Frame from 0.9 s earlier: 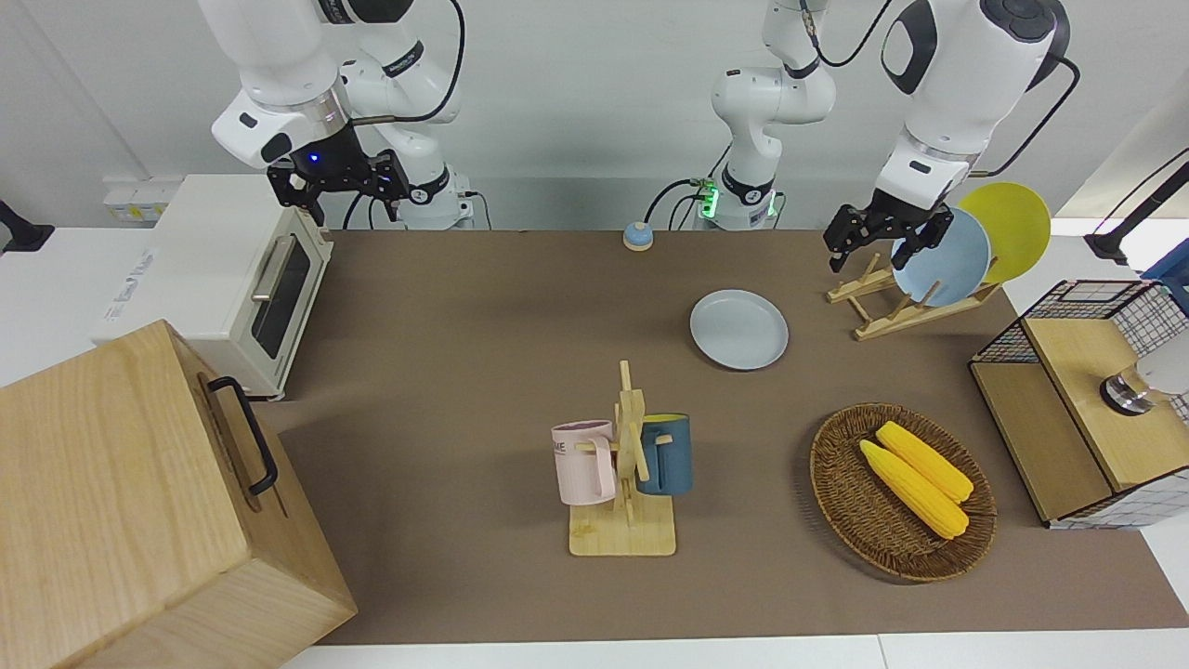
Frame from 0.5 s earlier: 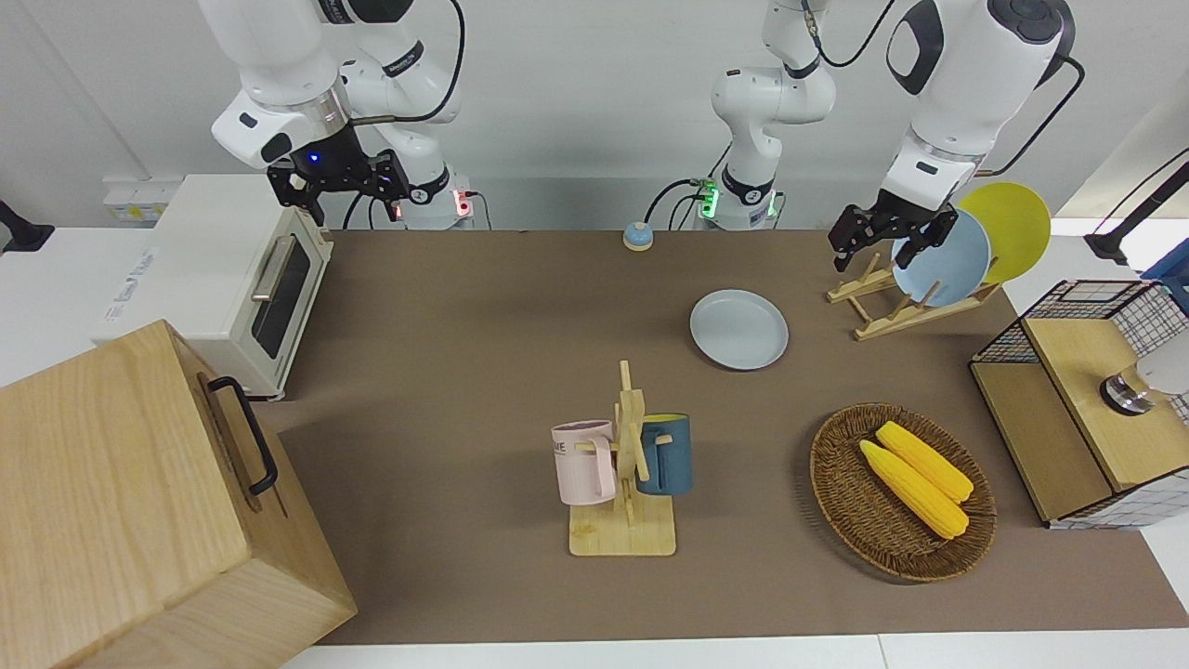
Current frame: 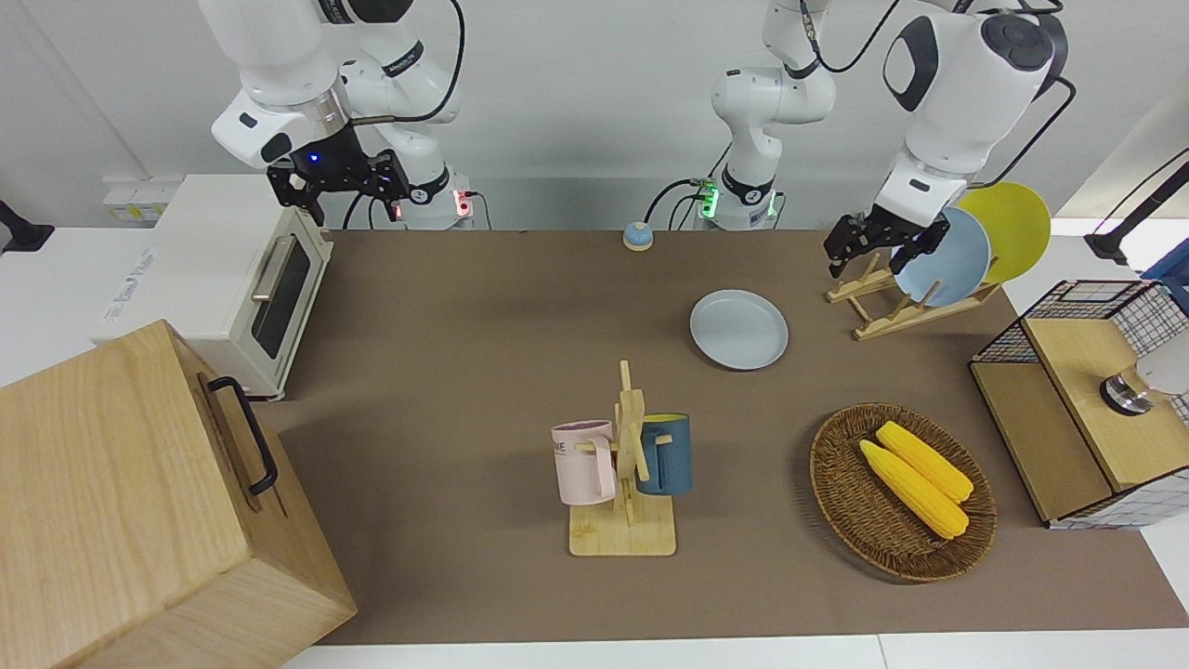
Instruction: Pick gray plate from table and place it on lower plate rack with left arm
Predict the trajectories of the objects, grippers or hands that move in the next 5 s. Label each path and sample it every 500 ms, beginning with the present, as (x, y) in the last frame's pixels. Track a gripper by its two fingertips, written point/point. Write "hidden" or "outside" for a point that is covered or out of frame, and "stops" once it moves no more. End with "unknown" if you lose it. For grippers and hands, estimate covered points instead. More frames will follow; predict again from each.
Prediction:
gray plate: (739, 329) (739, 329) (739, 329) (739, 329) (739, 329) (735, 330) (734, 331) (737, 327) (761, 310) (827, 273) (903, 251)
robot's left gripper: (836, 274)/(891, 270) (820, 294)/(870, 289) (801, 299)/(846, 292) (783, 305)/(822, 297) (763, 315)/(799, 307) (766, 320)/(781, 317) (773, 319)/(775, 318) (777, 318)/(779, 318) (801, 288)/(803, 288) (877, 238)/(878, 237) (943, 213)/(946, 212)

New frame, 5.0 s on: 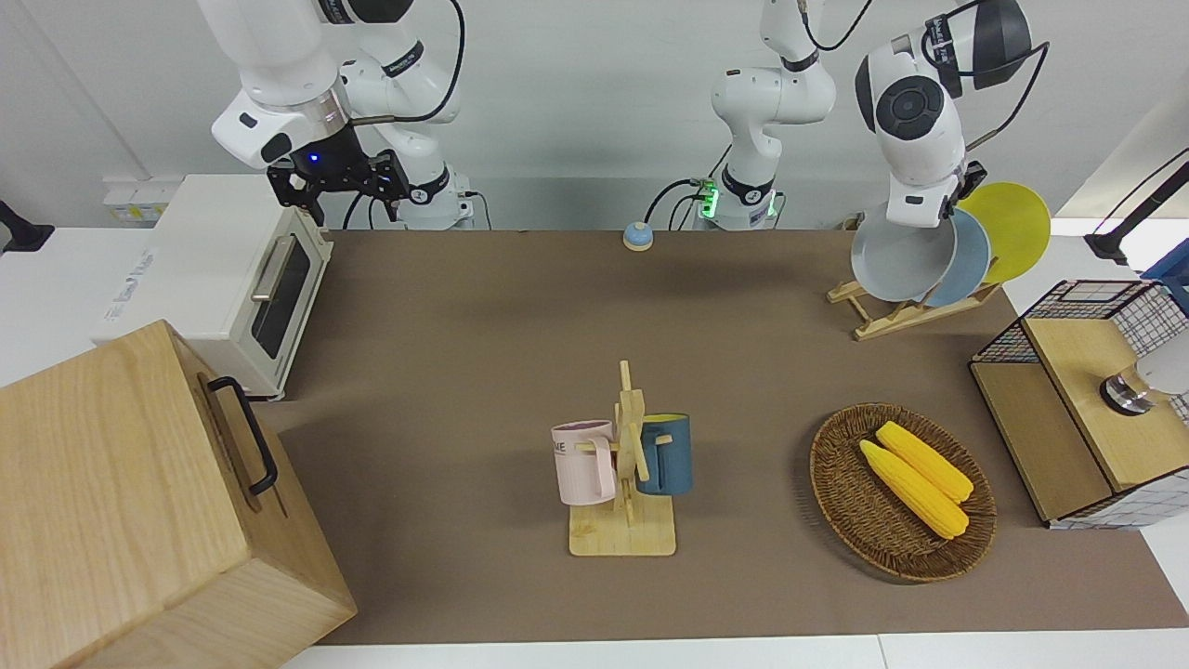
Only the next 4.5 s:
gray plate: (903, 251) (919, 249) (912, 256) (900, 267) (888, 277) stops
robot's left gripper: (943, 213)/(946, 212) (957, 204)/(959, 202) (946, 212)/(947, 211) (929, 230)/(930, 229) (920, 237)/(922, 235) (902, 250)/(921, 232) (884, 257)/(929, 223) (864, 258)/(915, 233) (828, 266)/(881, 252) (846, 251)/(899, 248)

